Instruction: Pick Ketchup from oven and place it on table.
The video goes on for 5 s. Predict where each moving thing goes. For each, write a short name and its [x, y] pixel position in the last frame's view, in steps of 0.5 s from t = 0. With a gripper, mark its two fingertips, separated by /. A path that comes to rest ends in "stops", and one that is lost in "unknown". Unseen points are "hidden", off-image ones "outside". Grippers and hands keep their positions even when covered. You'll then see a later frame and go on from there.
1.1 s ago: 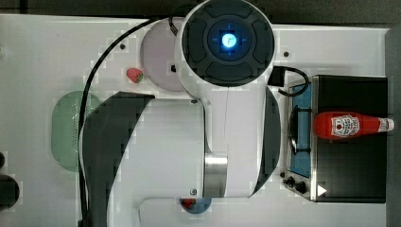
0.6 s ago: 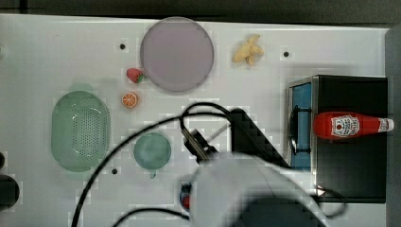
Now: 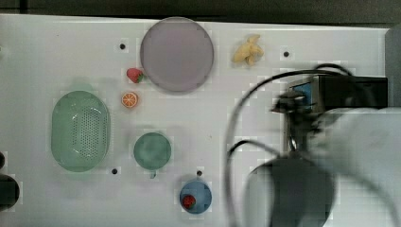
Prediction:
red ketchup bottle: hidden [352, 125] [352, 125] hidden hidden hidden hidden [253, 75] [185, 110] [201, 121] [217, 131]
gripper: [300, 152]/[283, 110] [345, 162]/[340, 125] [362, 141]/[361, 107] [338, 135]/[339, 104] [345, 133]/[346, 109] [349, 133]/[350, 108] [352, 112]/[347, 83] [243, 84]/[222, 53] [172, 116]/[153, 99] [201, 126]/[186, 109] [215, 138]/[202, 122]

